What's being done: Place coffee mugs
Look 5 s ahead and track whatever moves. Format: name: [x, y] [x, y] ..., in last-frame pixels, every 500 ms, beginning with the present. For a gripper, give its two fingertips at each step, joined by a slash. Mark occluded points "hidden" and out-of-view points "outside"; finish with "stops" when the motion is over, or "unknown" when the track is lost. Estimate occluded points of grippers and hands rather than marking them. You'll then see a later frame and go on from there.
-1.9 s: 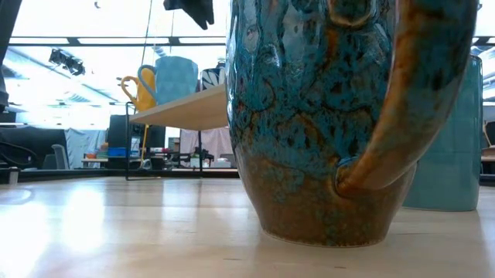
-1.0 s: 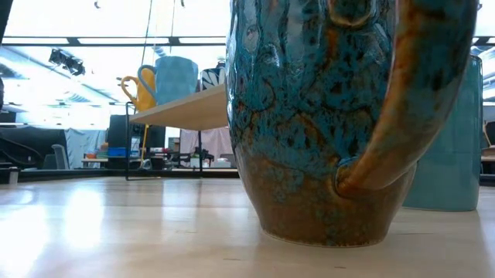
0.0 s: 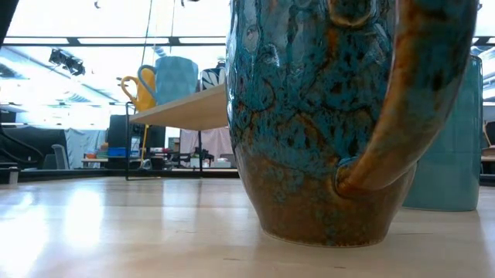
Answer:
robot's left gripper: outside [256, 42]/[283, 17] [292, 10]/outside outside outside [169, 32]/[179, 19] [215, 12]/outside [207, 0]/outside [240, 8]/outside [234, 38]/[281, 11] [210, 21]/outside
robot's right gripper: outside/[329, 3] outside/[333, 7] outside/[334, 7] outside/[333, 8] outside/[330, 7] [328, 2]/[329, 13] outside/[329, 4] outside outside stops

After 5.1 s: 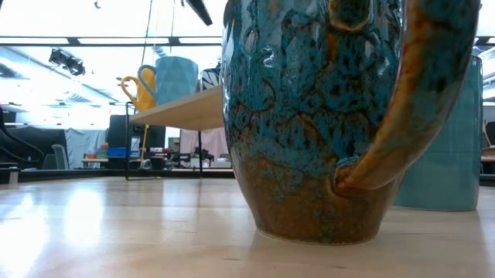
mottled teal and brown mug: [338, 108] [335, 107] [367, 97] [216, 16] [174, 0] [198, 10] [215, 17] [218, 31] [221, 38] stops
robot's left gripper: [209, 23]/outside [215, 77]/[282, 55] [230, 82]/[245, 77] outside outside [179, 20]/[181, 18] [198, 26]/[200, 23] [202, 44]/[205, 42] [203, 46]/[207, 44] [205, 52]/[208, 50] [205, 53]/[208, 51]

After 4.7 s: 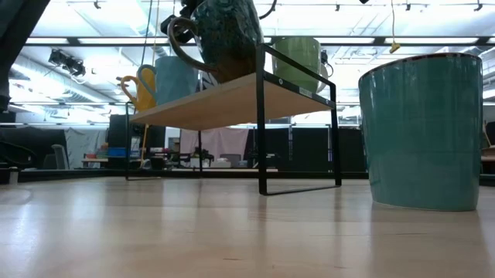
mottled teal and brown mug: [222, 41] [222, 41] [222, 42] [222, 42] [228, 45] [233, 49] stops
robot's left gripper: [205, 53]/[208, 51] [205, 53]/[208, 51] [204, 54]/[209, 51] [204, 54]/[209, 51] [206, 54]/[212, 50] [201, 56]/[215, 47] [216, 37]/[229, 28] outside outside [169, 1]/outside [173, 24]/[198, 16]

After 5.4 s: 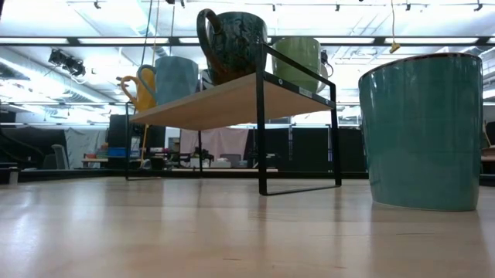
mottled teal and brown mug: [234, 50] [234, 50] [234, 50] [234, 50] [233, 50] [233, 50] [224, 50] [214, 49] [211, 49] [210, 53] [207, 59]
robot's left gripper: [172, 5]/outside [189, 12]/outside [192, 19]/outside [198, 37]/[224, 21] [206, 36]/[219, 29] [207, 34]/[213, 31] [195, 37]/[201, 33] [184, 32]/[189, 29] [186, 31]/[190, 28] [177, 43]/[182, 41] [174, 47]/[179, 45]

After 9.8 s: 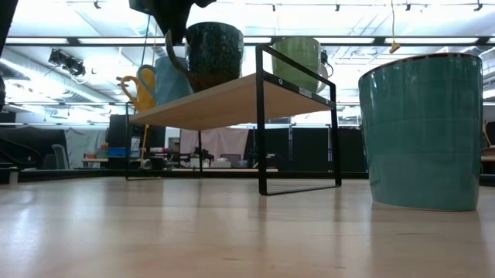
mottled teal and brown mug: [210, 58] [208, 57] [202, 58] [197, 60] [195, 61] [194, 62] [193, 62] [194, 62] stops
robot's left gripper: [172, 45]/[176, 43] [171, 42]/[176, 40] [160, 49]/[164, 47] [157, 46]/[162, 43] [156, 46]/[163, 43] [155, 45]/[165, 41] [159, 41]/[172, 35] [165, 40]/[177, 34] [165, 43]/[178, 38] [169, 46]/[182, 42] [165, 36]/[178, 30]

